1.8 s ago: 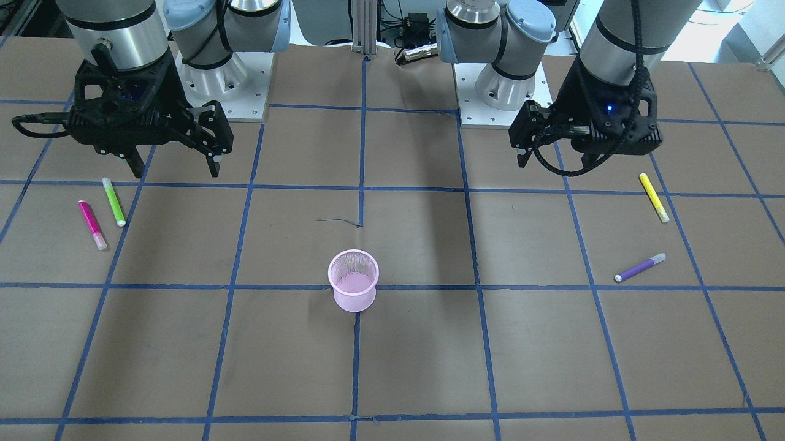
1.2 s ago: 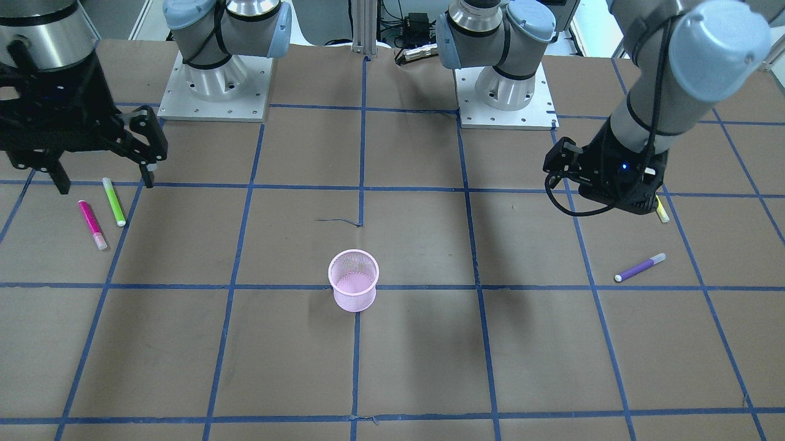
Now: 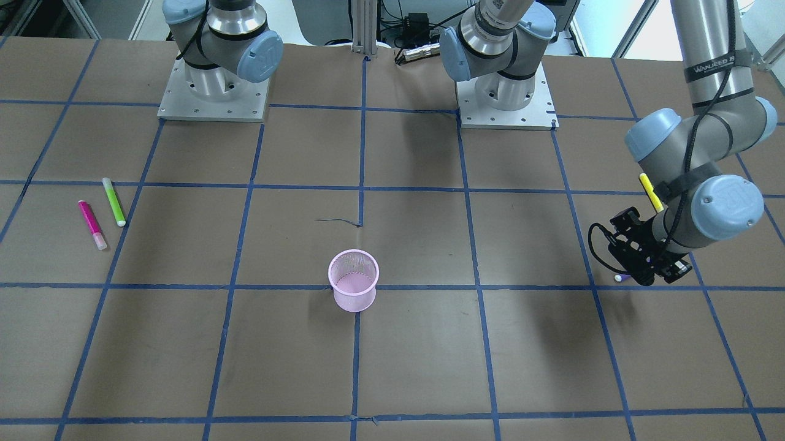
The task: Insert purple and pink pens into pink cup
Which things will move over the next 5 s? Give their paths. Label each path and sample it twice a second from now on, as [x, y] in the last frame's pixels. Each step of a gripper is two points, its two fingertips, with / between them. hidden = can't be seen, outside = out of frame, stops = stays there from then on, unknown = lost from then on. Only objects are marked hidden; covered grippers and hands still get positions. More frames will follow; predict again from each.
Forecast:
pink pen: [92, 225] [92, 225] [92, 225] [92, 225] [92, 225] [92, 225] [88, 225] [77, 225] [68, 224] [170, 238] [271, 251]
robot's left gripper: [648, 268]/[616, 235] [636, 286]/[608, 252] [644, 290]/[617, 256] [641, 290]/[617, 261] [636, 291]/[616, 265] [630, 284]/[622, 273] [633, 284]/[628, 277] [632, 286]/[627, 280] [623, 286]/[617, 280] [600, 278]/[593, 272] [584, 271]/[577, 265]
robot's right gripper: outside [32, 162]/outside [77, 181]/[33, 206] [91, 193]/[54, 216] [95, 202]/[67, 219] [91, 209]/[74, 219] [83, 212]/[75, 217] [32, 214]/[22, 219] [54, 210]/[44, 216] [142, 197]/[136, 205] [254, 224]/[251, 233]

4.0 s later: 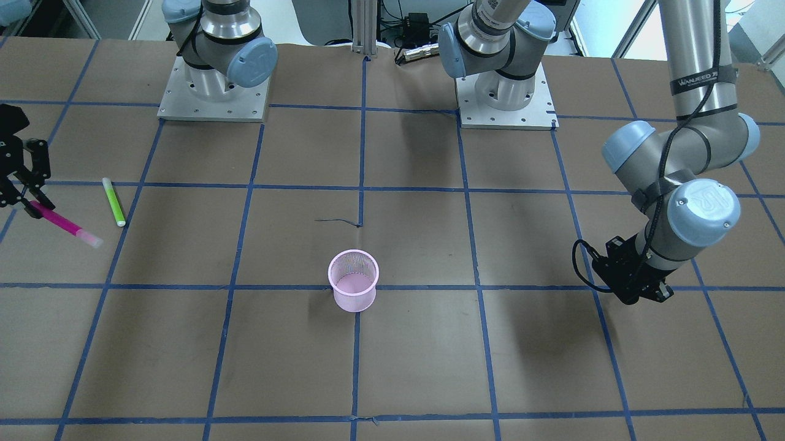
pink pen: [66, 224] [168, 238] [269, 251] [346, 262] [345, 266] [346, 269] [348, 273] stops
purple pen: hidden hidden hidden [587, 254] [583, 254] [551, 252] [499, 249] [448, 246] [424, 258] [404, 273] [385, 288]
robot's left gripper: [623, 286]/[617, 280] [601, 278]/[594, 272] [584, 271]/[577, 265] [573, 267]/[566, 261] [572, 267]/[565, 261] [563, 267]/[556, 261] [535, 262]/[528, 255] [440, 257]/[431, 251] [394, 278]/[385, 274] [388, 309]/[378, 306] [373, 311]/[363, 308]
robot's right gripper: [53, 210]/[43, 216] [140, 197]/[135, 205] [252, 223]/[249, 232] [317, 239]/[314, 248] [316, 234]/[312, 242] [319, 227]/[310, 249] [267, 208]/[229, 249] [207, 180]/[137, 201] [218, 188]/[146, 196] [233, 190]/[163, 201] [232, 192]/[162, 203]

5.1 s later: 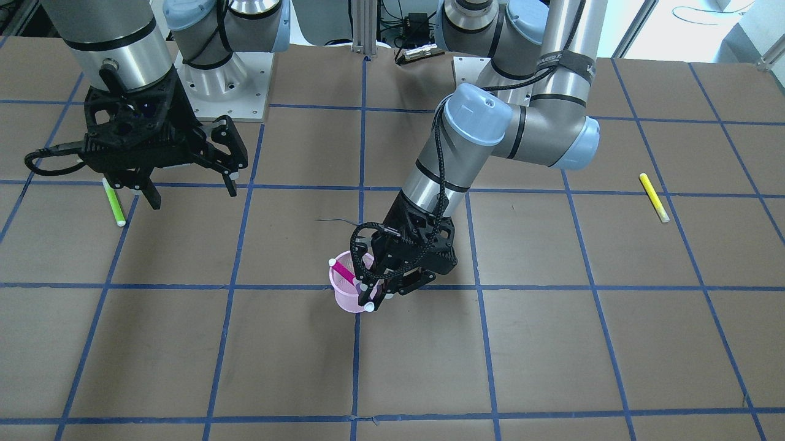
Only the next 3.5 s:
purple pen: [381, 290] [373, 285] [365, 280] [362, 281] stops
robot's left gripper: [371, 308]/[361, 305] [370, 300]/[361, 296] [371, 294]/[361, 291] [394, 296]/[347, 280] [416, 290]/[364, 275] [478, 240]/[425, 233] [549, 164]/[492, 157] [579, 150]/[520, 146]

